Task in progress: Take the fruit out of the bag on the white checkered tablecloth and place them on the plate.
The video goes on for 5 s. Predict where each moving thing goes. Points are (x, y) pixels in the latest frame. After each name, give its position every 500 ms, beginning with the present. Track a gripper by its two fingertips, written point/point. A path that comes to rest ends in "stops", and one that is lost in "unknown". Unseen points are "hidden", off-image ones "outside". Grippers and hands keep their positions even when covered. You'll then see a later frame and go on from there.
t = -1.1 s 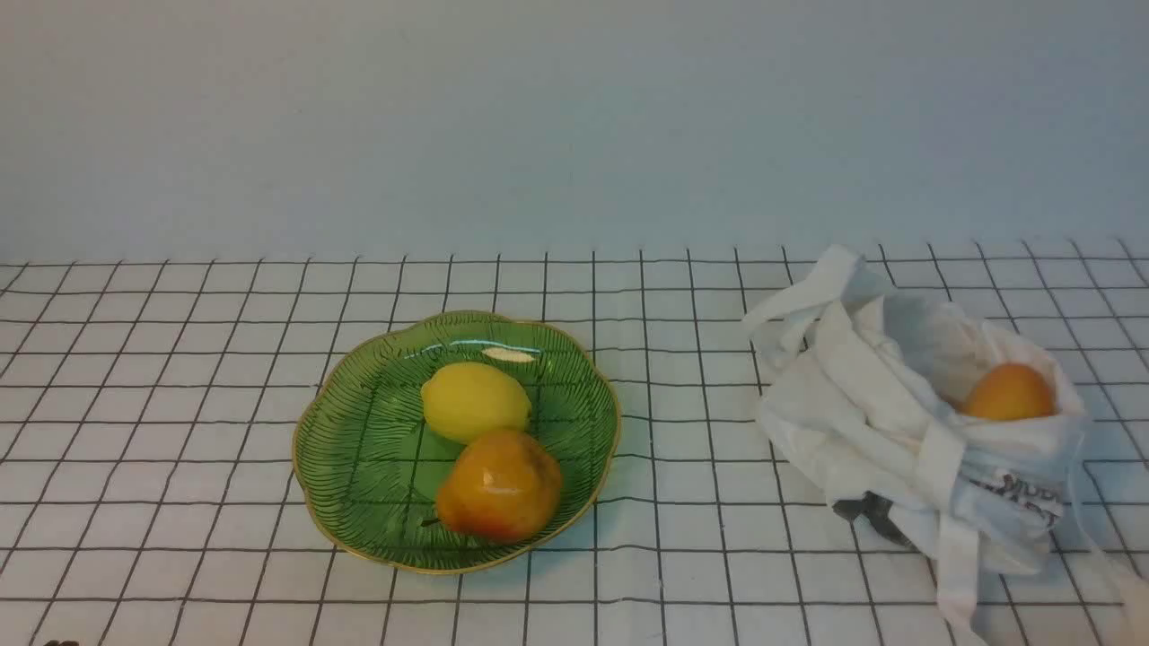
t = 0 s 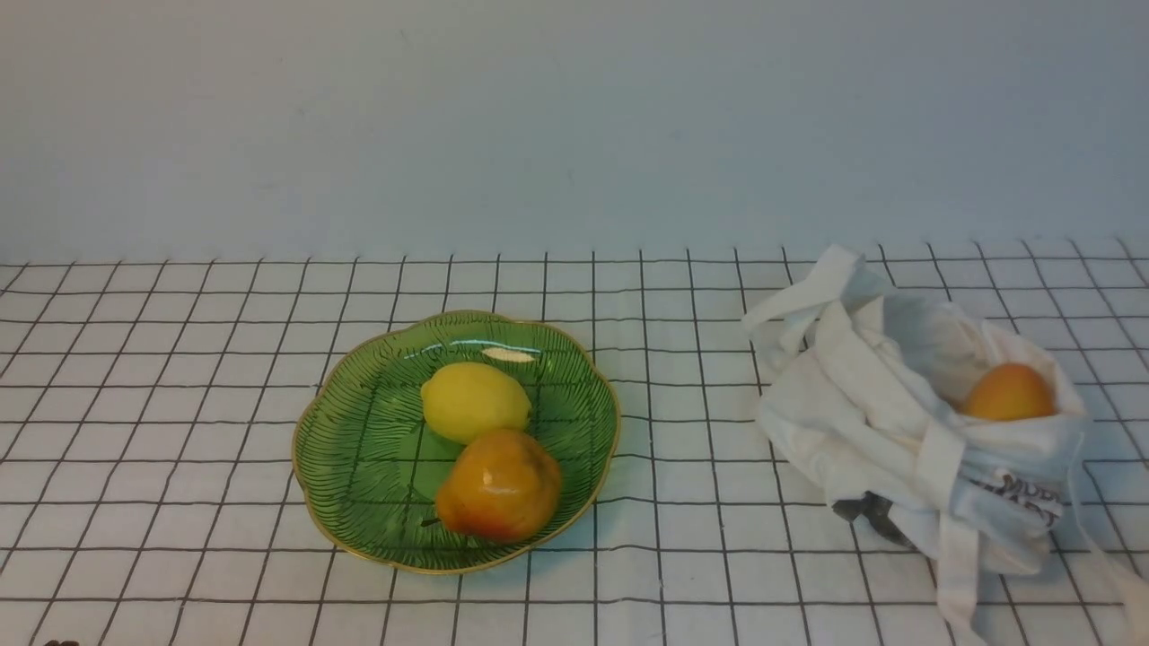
orange mango: (1004, 425) (1004, 425) (1004, 425) (1004, 425) (1004, 425) (998, 432) (1018, 352) (819, 309) (488, 362) (394, 436) (396, 437)
robot's right gripper: outside outside outside (1061, 301)/(1082, 301) (983, 370)/(1068, 381) (958, 408)/(1035, 421) (983, 321)/(1059, 330) (898, 148)/(970, 162) (425, 289)/(493, 283) (336, 374)/(401, 359) (354, 394)/(427, 368)

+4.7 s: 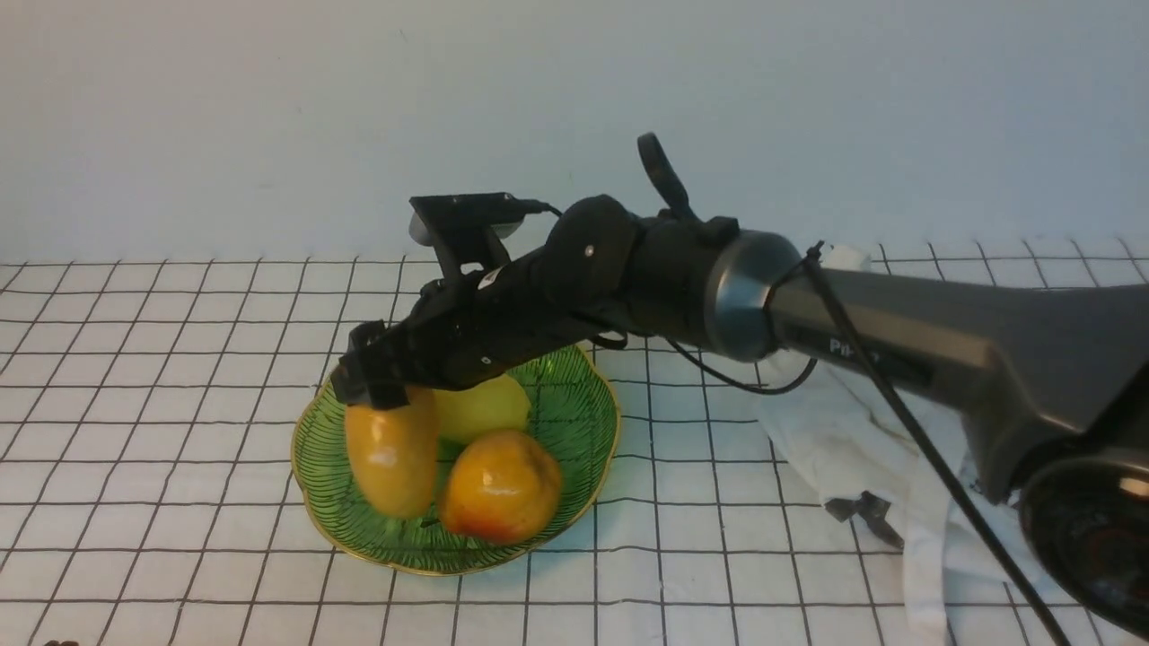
orange mango: (391, 441) (399, 433) (408, 425) stops
robot's right gripper: (344, 387)/(408, 369) (395, 372)/(464, 346) (819, 102)/(836, 99) outside outside outside outside outside outside stops

